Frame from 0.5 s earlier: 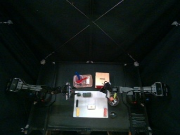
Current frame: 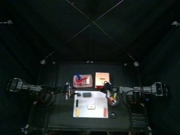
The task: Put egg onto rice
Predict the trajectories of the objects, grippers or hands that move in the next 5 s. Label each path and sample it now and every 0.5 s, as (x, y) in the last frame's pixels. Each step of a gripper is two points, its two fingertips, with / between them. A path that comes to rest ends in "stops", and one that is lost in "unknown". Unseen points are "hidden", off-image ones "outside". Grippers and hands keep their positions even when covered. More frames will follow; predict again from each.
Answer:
robot's left gripper: (78, 88)/(78, 95) (81, 89)/(82, 95) (85, 90)/(86, 96) (84, 92)/(84, 97) (80, 96)/(83, 100) (74, 102)/(80, 105) (75, 108)/(81, 109) (76, 111)/(82, 112) (76, 112)/(82, 113) (76, 113)/(81, 114) (79, 106)/(82, 110)

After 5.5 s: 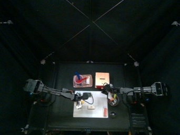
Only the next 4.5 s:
yellow egg sushi topping: (80, 103) (89, 103) (91, 105) (91, 107) stops
robot's left gripper: (81, 101)/(82, 106) (89, 100)/(89, 105) (92, 103)/(92, 108) (93, 104)/(92, 109) (93, 104)/(92, 109) (93, 104)/(92, 109) (93, 104)/(92, 109) (92, 104)/(92, 110) (92, 102)/(92, 108) (89, 98)/(88, 105)
robot's right gripper: (102, 93)/(102, 93) (104, 94)/(104, 93) (106, 93)/(107, 92) stops

